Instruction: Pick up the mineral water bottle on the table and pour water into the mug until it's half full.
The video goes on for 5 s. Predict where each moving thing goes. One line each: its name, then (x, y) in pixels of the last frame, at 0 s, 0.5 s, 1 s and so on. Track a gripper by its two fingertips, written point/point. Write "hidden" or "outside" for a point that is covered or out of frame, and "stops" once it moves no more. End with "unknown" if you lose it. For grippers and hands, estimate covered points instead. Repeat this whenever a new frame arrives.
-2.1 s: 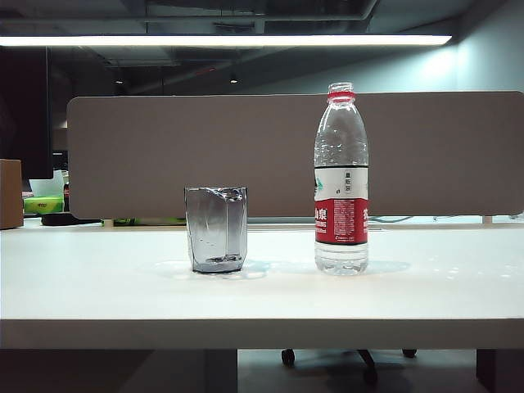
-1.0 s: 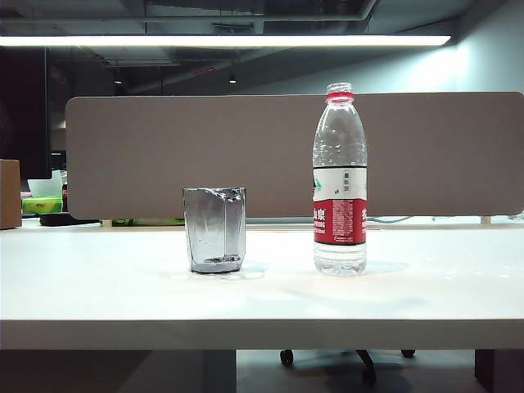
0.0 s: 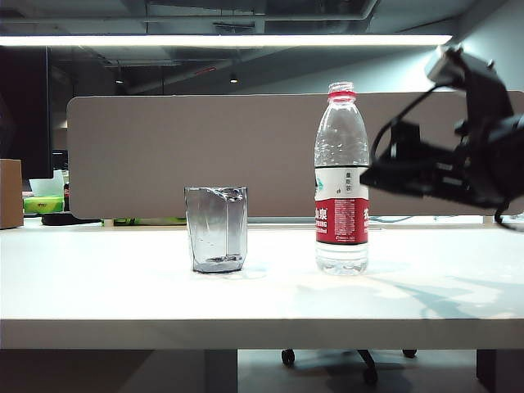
clear water bottle with red label: (341, 182) (341, 182) (344, 182) (348, 171) (327, 139) (318, 160) (327, 163) (318, 162) (309, 165) (301, 174) (302, 183)
robot's right gripper: (362, 179)/(417, 188) (323, 198)/(372, 204) (312, 198)/(344, 202) (329, 194)/(352, 189) (330, 158)/(345, 140) (323, 190)/(326, 167) (342, 186)/(339, 162) (338, 182)/(335, 158) (309, 196)/(319, 173) (281, 187)/(308, 185) (280, 199)/(305, 201)

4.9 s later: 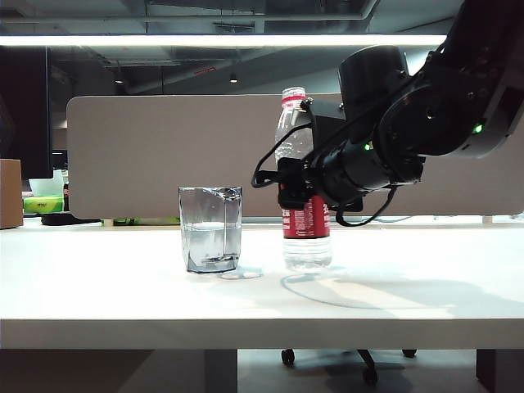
robot's right gripper: (281, 199)/(306, 201) (278, 202)/(331, 205) (409, 193)/(410, 193) outside outside outside outside stops

